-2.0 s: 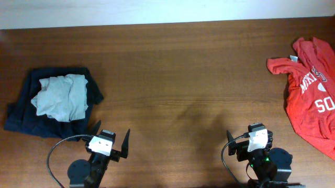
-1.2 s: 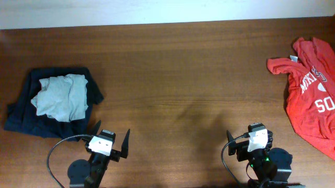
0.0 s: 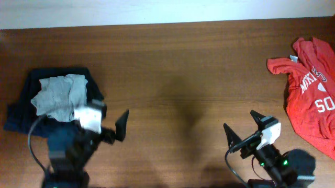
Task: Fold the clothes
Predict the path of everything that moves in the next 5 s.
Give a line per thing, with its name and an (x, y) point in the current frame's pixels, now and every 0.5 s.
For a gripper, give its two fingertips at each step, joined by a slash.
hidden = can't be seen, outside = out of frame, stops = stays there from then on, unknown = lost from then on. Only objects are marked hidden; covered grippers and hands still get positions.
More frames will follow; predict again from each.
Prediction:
red-orange T-shirt with white print: (311, 104) (311, 104) (311, 104) (311, 104) (311, 104) (311, 104) (311, 104) (311, 104) (311, 104) (311, 104) (310, 96)
robot's left gripper: (97, 101)/(126, 109) (105, 76)/(130, 80) (106, 79)/(130, 82) (105, 79)/(130, 81) (103, 79)/(129, 81) (103, 78)/(128, 81) (103, 78)/(128, 81) (103, 78)/(128, 81) (103, 78)/(128, 81) (103, 78)/(129, 81) (103, 74)/(128, 76)
robot's right gripper: (226, 124)/(251, 111) (222, 105)/(242, 101) (323, 98)/outside outside outside outside outside outside outside outside outside

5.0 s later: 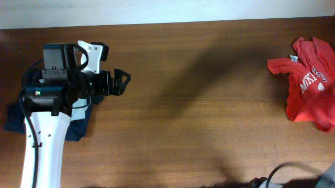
red-orange T-shirt with white print: (310, 96) (248, 95) (187, 95) (166, 95) (187, 98) (188, 100) (188, 100) (189, 99) (188, 98) (183, 98) (179, 97)
robot's left gripper: (103, 74)/(128, 76) (73, 42)/(108, 48) (30, 36)/(74, 35) (29, 35)/(72, 35) (42, 50)/(82, 50) (114, 81)/(134, 85) (148, 110)/(163, 120) (162, 125)/(163, 126) (146, 67)/(146, 67) (133, 57)/(133, 57) (133, 56)/(134, 57)
robot's right gripper: outside (239, 44)/(239, 44) (134, 76)/(135, 76) (239, 65)/(240, 65) (280, 78)/(297, 85) (274, 81)/(297, 92) (269, 83)/(291, 94) (268, 85)/(290, 96) (267, 86)/(289, 97) (241, 99)/(258, 107) (198, 118)/(213, 124)

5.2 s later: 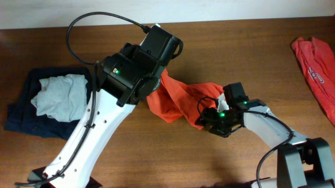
red-orange T-shirt with white print: (177, 97) (174, 91) (172, 85) (175, 86) (186, 99) (196, 105) (197, 101) (196, 104) stops
robot's left gripper: (133, 56)/(134, 56) (133, 56)/(134, 56) (113, 44)/(115, 44) (46, 32)/(50, 32) (63, 44)/(66, 44) (126, 22)/(128, 23) (133, 24)/(148, 33) (98, 41)/(124, 50) (47, 46)/(84, 45) (97, 71)/(122, 71) (124, 68)/(137, 68)
robot's right gripper: (196, 123)/(209, 131) (200, 122)/(201, 123) (222, 100)/(223, 100) (305, 74)/(305, 74) outside (275, 54)/(275, 54) (272, 47)/(285, 53) (266, 61)/(280, 69) (281, 62)/(301, 69) (260, 98)/(278, 108) (254, 102)/(271, 113)

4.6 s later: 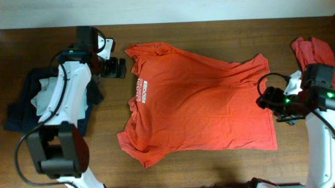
red-orange T-shirt with white print: (196, 104) (196, 104) (196, 104) (192, 103) (187, 100) (184, 99) (184, 99) (185, 97) (190, 95) (195, 92) (195, 92)
robot's left gripper: (102, 68)/(126, 70) (126, 68)/(138, 68) (137, 72)/(137, 72) (113, 58)/(113, 58) (97, 57)/(97, 57) (81, 39)/(93, 38) (89, 31)/(102, 31) (97, 31)/(110, 32) (95, 31)/(112, 32) (50, 42)/(75, 43) (79, 103)/(97, 100)
robot's right gripper: (257, 101)/(274, 111) (254, 102)/(271, 113) (254, 102)/(271, 113) (254, 106)/(272, 117) (251, 112)/(268, 123) (256, 106)/(268, 114) (249, 76)/(249, 76) (240, 71)/(240, 71) (262, 64)/(267, 68) (290, 42)/(300, 49) (291, 77)/(308, 89)

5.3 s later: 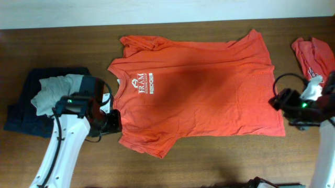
red-orange T-shirt with white print: (195, 92) (195, 92) (195, 92) (195, 92) (195, 92) (194, 91) (193, 89) (193, 89) (190, 94) (187, 98) (186, 90)
robot's left gripper: (107, 130)/(121, 127) (108, 138)/(124, 134) (109, 145)/(127, 139) (115, 147)/(128, 141) (124, 142)/(127, 140) (122, 140)/(122, 140) (112, 130)/(112, 130) (111, 130)/(111, 130) (112, 129)/(112, 129) (104, 116)/(104, 116) (112, 94)/(112, 94)
robot's right gripper: (269, 102)/(284, 114) (259, 114)/(273, 127) (259, 115)/(274, 129) (257, 119)/(272, 132) (257, 118)/(272, 131) (263, 116)/(281, 133) (272, 127)/(284, 145) (271, 137)/(275, 143) (276, 136)/(276, 136) (285, 129)/(285, 129) (275, 105)/(275, 105)

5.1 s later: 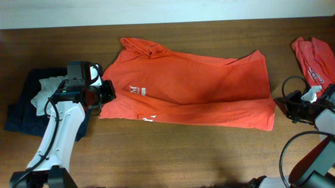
red-orange T-shirt with white print: (185, 88) (185, 87) (185, 87) (185, 87) (185, 87) (189, 93) (195, 104) stops
robot's left gripper: (112, 93)/(112, 93) (106, 89)/(115, 85) (116, 92)/(130, 91) (117, 117)/(134, 111) (123, 119)/(128, 117) (128, 125)/(128, 125) (131, 136)/(131, 136) (128, 123)/(139, 119) (145, 65)/(155, 65) (160, 64)/(169, 61) (159, 66)/(168, 65)
robot's right gripper: (275, 99)/(275, 100) (266, 89)/(270, 99) (246, 104)/(255, 116) (245, 116)/(259, 131) (250, 118)/(263, 134) (259, 126)/(259, 126) (278, 141)/(279, 143) (280, 119)/(289, 136) (261, 94)/(271, 106) (258, 96)/(268, 108) (258, 96)/(268, 108)

